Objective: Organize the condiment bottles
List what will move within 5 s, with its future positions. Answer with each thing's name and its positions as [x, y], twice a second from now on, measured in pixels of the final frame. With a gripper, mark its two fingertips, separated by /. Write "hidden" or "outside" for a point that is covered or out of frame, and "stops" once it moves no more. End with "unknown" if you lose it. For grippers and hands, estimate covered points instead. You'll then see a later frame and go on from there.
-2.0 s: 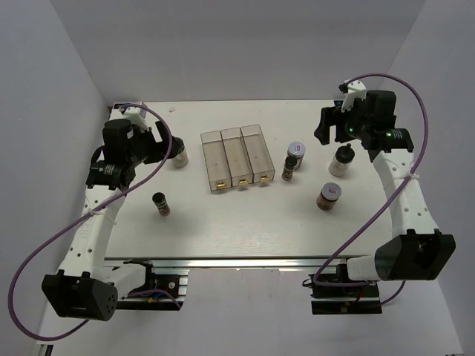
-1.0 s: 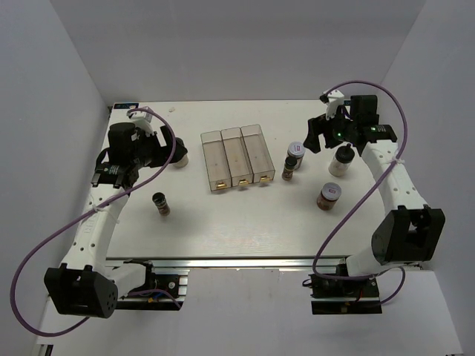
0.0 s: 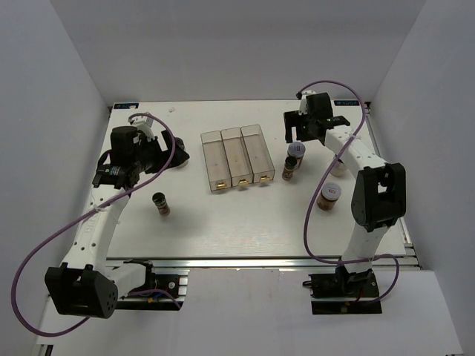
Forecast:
white-lidded sauce jar: [295, 155] [295, 155] [295, 155] [296, 155] [295, 148] [282, 138] [253, 140] [233, 142] stops
robot's left gripper: [168, 161]/[188, 155] [168, 161]/[188, 155] [169, 162]/[189, 156] [169, 164]/[189, 158] [170, 165]/[189, 159] [170, 165]/[189, 159] [170, 165]/[189, 159] [168, 167]/[188, 161] [169, 170]/[188, 164] [168, 170]/[188, 164] [184, 167]/[199, 163]
robot's right gripper: [287, 138]/[308, 135] [285, 143]/[306, 140] [287, 150]/[307, 147] [289, 155]/[304, 152] [290, 154]/[305, 149] [281, 125]/[296, 119] [243, 120]/[256, 111] [226, 141]/[238, 132] [229, 144]/[240, 134] [226, 142]/[239, 130] [229, 131]/[241, 118]

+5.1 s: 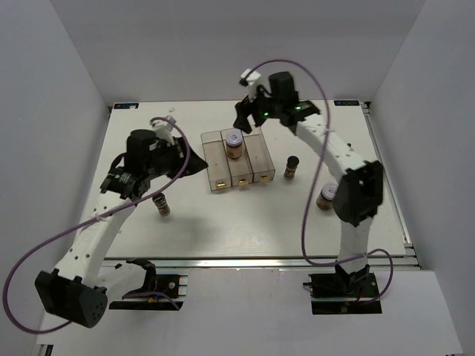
white-lidded sauce jar: [329, 197] [329, 197] [329, 197] [329, 197] [329, 197] [329, 197] [329, 196] [306, 189] [278, 175] [248, 156] [240, 156]
robot's left gripper: [195, 166]/[207, 164] [237, 162]/[254, 163] [258, 167]/[277, 171] [244, 178]/[263, 183] [237, 176]/[258, 181] [230, 177]/[252, 182] [228, 177]/[249, 181] [220, 171]/[243, 175] [205, 161]/[230, 165] [197, 167]/[222, 169] [195, 170]/[221, 171]
robot's right gripper: [235, 125]/[247, 111] [306, 134]/[320, 128] [318, 183]/[339, 176] [322, 195]/[342, 188] [322, 194]/[342, 187] [322, 195]/[340, 189] [323, 196]/[338, 190] [308, 191]/[321, 183] [274, 174]/[285, 162] [242, 156]/[252, 145] [235, 157]/[246, 147]

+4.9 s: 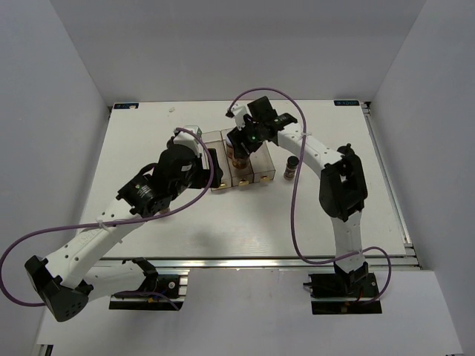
slim black-capped spice bottle: [161, 204] [161, 204] [161, 204] [161, 204] [161, 204] [161, 204] [161, 204] [168, 196] [180, 179] [201, 151] [210, 135]
robot's left gripper: [196, 170]/[221, 171] [195, 171]/[220, 172] [192, 176]/[217, 175] [179, 186]/[194, 181] [148, 190]/[167, 179] [150, 201]/[167, 191] [152, 203]/[168, 195] [156, 201]/[167, 195] [166, 180]/[177, 175] [194, 144]/[206, 141] [205, 130]/[217, 128]
robot's right gripper: [235, 156]/[246, 145] [232, 160]/[242, 149] [230, 161]/[240, 148] [245, 137]/[251, 128] [280, 152]/[288, 142] [282, 161]/[290, 152] stops

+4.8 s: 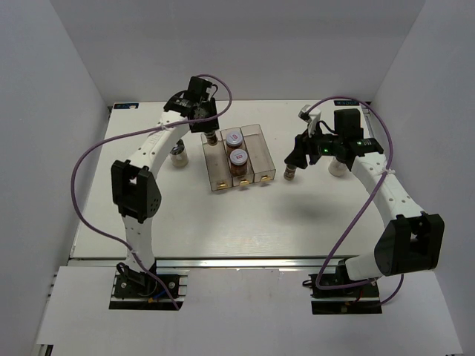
slim black-capped spice bottle: [210, 135] [212, 136] [212, 142] [212, 144] stops
slim black-capped spice bottle: [291, 168] [291, 168] [291, 168] [291, 168] [291, 168] [291, 168] [291, 168] [292, 168] [266, 158] [239, 149] [220, 155]
robot's left gripper: [204, 130]/[215, 128] [206, 132]/[217, 131] [207, 138]/[218, 138] [207, 141]/[217, 141] [203, 142]/[220, 141] [202, 134]/[221, 133] [193, 118]/[215, 115] [182, 144]/[205, 140] [174, 148]/[197, 143] [165, 160]/[189, 155] [161, 171]/[184, 164]
robot's right gripper: [285, 160]/[293, 152] [286, 161]/[295, 153] [287, 162]/[295, 153] [287, 162]/[296, 153] [287, 162]/[298, 152] [291, 163]/[305, 154] [289, 166]/[304, 158] [288, 165]/[299, 159] [291, 161]/[300, 155] [250, 138]/[256, 128] [215, 154]/[221, 146]

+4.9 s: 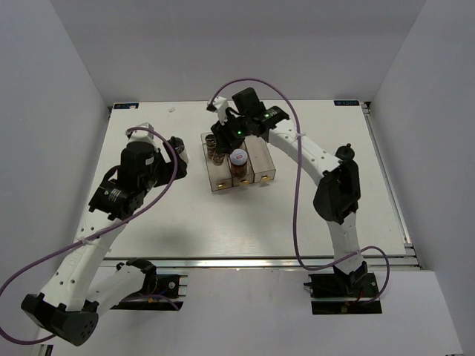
slim black-capped spice bottle: [220, 154] [218, 159] [216, 162] stops
white bottle with black spout: [341, 161] [341, 161] [341, 161] [341, 161] [341, 161] [341, 161] [341, 161] [340, 161] [336, 159] [334, 159] [314, 143]
robot's left gripper: [161, 170]/[184, 163] [161, 173]/[184, 166] [160, 175]/[184, 168] [159, 178]/[182, 170] [159, 178]/[182, 170] [166, 169]/[189, 163] [173, 165]/[196, 160] [172, 167]/[194, 162] [173, 170]/[195, 164] stops
robot's right gripper: [216, 152]/[222, 144] [214, 159]/[220, 151] [213, 163]/[218, 155] [211, 166]/[220, 153] [211, 149]/[220, 133] [304, 112]/[322, 103] [351, 139]/[375, 139] [342, 155]/[363, 155] [328, 160]/[348, 157] [329, 159]/[346, 156] [318, 151]/[333, 146]

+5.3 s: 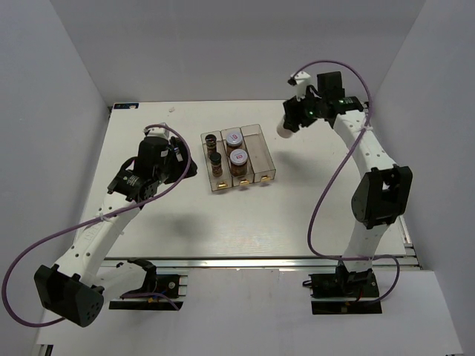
white bottle with black spout: [289, 122] [261, 124] [255, 135] [253, 138] stops
white bottle with black spout: [177, 152] [177, 152] [177, 152] [177, 152] hidden [177, 152] [177, 150] [178, 149] [178, 151] [182, 157] [217, 150]
robot's left gripper: [173, 172]/[195, 166] [169, 174]/[192, 168] [167, 173]/[190, 167] [167, 173]/[190, 167] [171, 162]/[194, 158] [163, 154]/[184, 149] [167, 145]/[188, 141] [167, 147]/[187, 143] [169, 146]/[185, 143] [164, 151]/[181, 147] [197, 145]/[215, 142]
robot's right gripper: [285, 125]/[299, 116] [253, 133]/[265, 124] [248, 138]/[259, 128] [247, 142]/[259, 131] [250, 137]/[263, 123] [287, 136]/[301, 122] [284, 151]/[297, 138] [284, 150]/[296, 137] [284, 152]/[297, 139] [289, 149]/[295, 142] [292, 147]/[292, 146]

